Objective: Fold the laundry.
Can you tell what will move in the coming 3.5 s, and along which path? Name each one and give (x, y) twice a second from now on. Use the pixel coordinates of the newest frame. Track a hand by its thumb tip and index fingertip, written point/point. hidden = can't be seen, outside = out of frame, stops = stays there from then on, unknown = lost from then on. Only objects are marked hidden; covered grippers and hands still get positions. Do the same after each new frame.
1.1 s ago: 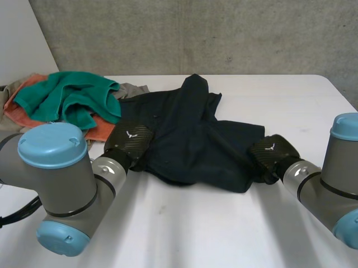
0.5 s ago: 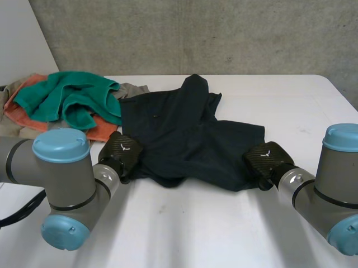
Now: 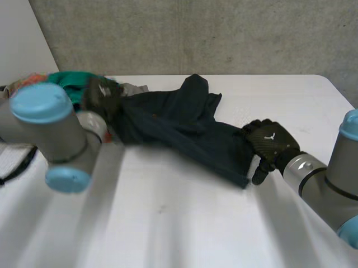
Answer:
dark navy shorts: (182, 126) (150, 92) (171, 141) (168, 140) (168, 135) (161, 126) (159, 119) (178, 119)
left black-gloved robot hand: (115, 119)/(121, 106) (195, 59)/(199, 39) (181, 76)/(169, 68) (128, 137)/(134, 118) (114, 158)/(125, 135) (107, 116)/(119, 101) (99, 67)/(112, 52) (121, 58)/(132, 42)
right black-gloved robot hand: (256, 181)/(235, 134) (262, 172)/(244, 123) (254, 176)/(230, 126) (228, 183)/(211, 150) (216, 168)/(206, 148) (233, 135)/(221, 115) (248, 96)/(233, 76) (242, 78)/(230, 61)

